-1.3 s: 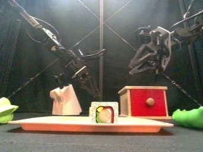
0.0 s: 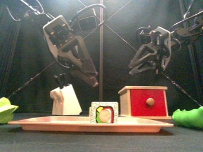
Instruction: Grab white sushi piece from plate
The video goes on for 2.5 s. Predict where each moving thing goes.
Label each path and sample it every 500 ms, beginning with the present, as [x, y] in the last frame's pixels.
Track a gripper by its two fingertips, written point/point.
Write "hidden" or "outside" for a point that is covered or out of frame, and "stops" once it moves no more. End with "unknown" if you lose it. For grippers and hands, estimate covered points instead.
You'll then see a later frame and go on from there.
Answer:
left gripper: [96, 75]/[96, 85] [97, 86]/[98, 93] [98, 97]/[99, 100] [101, 98]/[100, 101] [100, 104]/[99, 106] [100, 111]/[99, 111]

